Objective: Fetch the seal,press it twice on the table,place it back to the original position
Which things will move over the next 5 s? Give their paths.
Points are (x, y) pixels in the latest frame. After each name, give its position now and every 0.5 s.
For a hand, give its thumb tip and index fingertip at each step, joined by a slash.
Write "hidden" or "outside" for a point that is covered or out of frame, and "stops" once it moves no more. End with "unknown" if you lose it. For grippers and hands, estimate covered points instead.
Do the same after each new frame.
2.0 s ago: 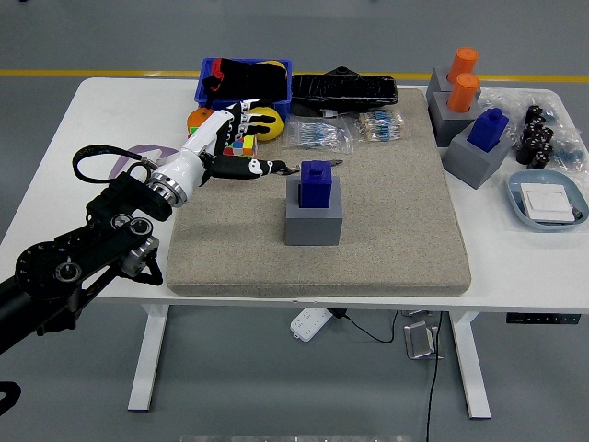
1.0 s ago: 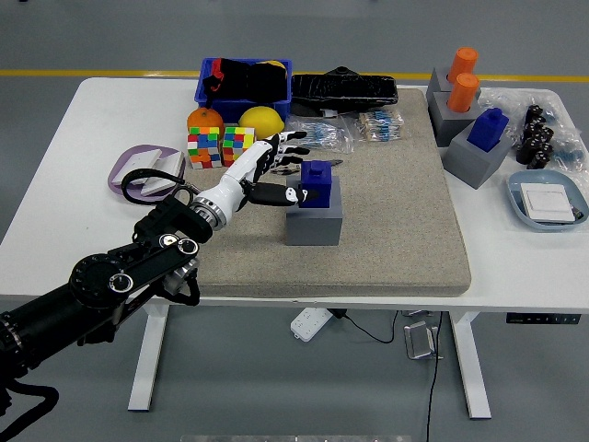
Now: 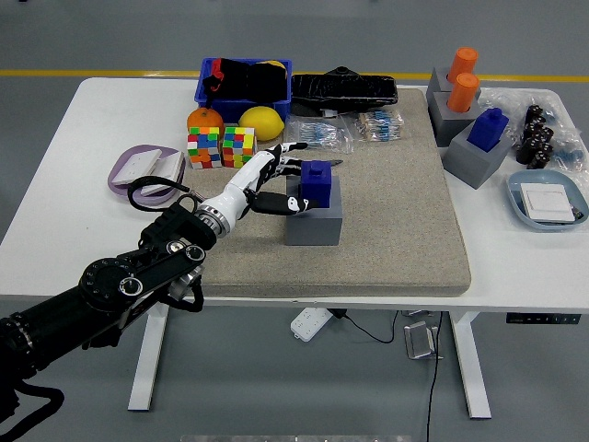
blue square seal: (316, 184) (316, 184) (316, 184) (316, 184) (316, 181) (314, 169) (271, 147) (220, 181) (213, 199) (241, 154) (314, 164)
black and white robot hand: (317, 203)/(306, 146) (323, 199)/(311, 140) (329, 197)/(318, 141) (324, 194)/(318, 146) (325, 190)/(320, 146) (324, 177)/(318, 132) (280, 153)/(266, 109) (231, 186)/(214, 148) (224, 202)/(205, 168) (251, 159)/(232, 117) (323, 172)/(319, 125)

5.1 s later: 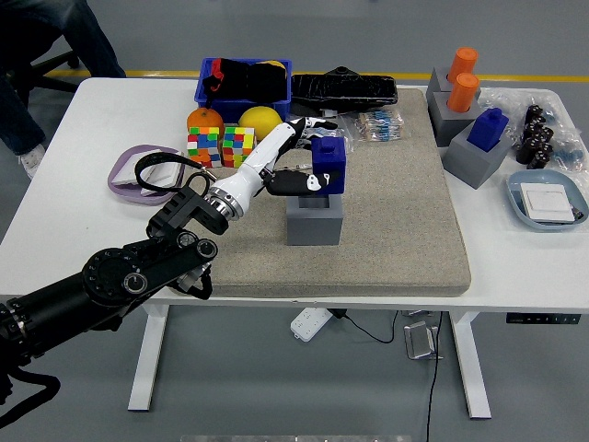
blue square seal: (329, 166) (323, 171) (319, 176) (317, 179) (316, 180) (316, 182) (315, 181) (314, 181) (316, 180) stops
black and white robot hand: (337, 175)/(336, 126) (331, 181)/(331, 134) (328, 184)/(326, 139) (326, 186)/(323, 142) (325, 188)/(322, 144) (325, 190)/(324, 147) (323, 188)/(322, 145) (323, 190)/(322, 145) (325, 190)/(324, 145) (327, 187)/(326, 142) (328, 186)/(327, 142)

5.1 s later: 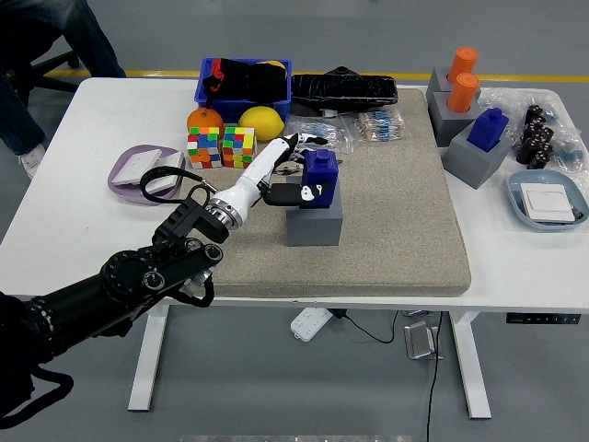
black and white robot hand: (329, 186)/(327, 142) (329, 187)/(326, 143) (326, 187)/(323, 144) (326, 190)/(323, 148) (322, 191)/(320, 149) (323, 197)/(322, 155) (321, 206)/(321, 158) (323, 211)/(318, 150) (323, 192)/(305, 131) (277, 144)/(253, 99) (167, 94)/(135, 64)

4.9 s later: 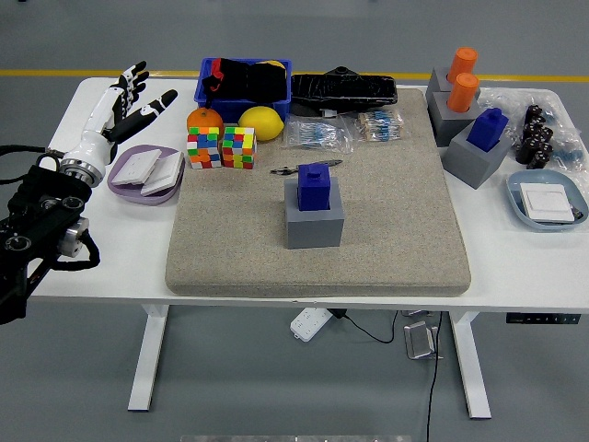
black and white robot hand: (176, 93)/(144, 64) (132, 99)/(96, 67) (109, 84)/(71, 52) (100, 79)/(64, 49) (99, 73)/(64, 45) (96, 71)/(62, 43) (89, 75)/(55, 47) (85, 77)/(51, 48) (88, 93)/(56, 66) (93, 112)/(62, 87) (95, 116)/(64, 92)

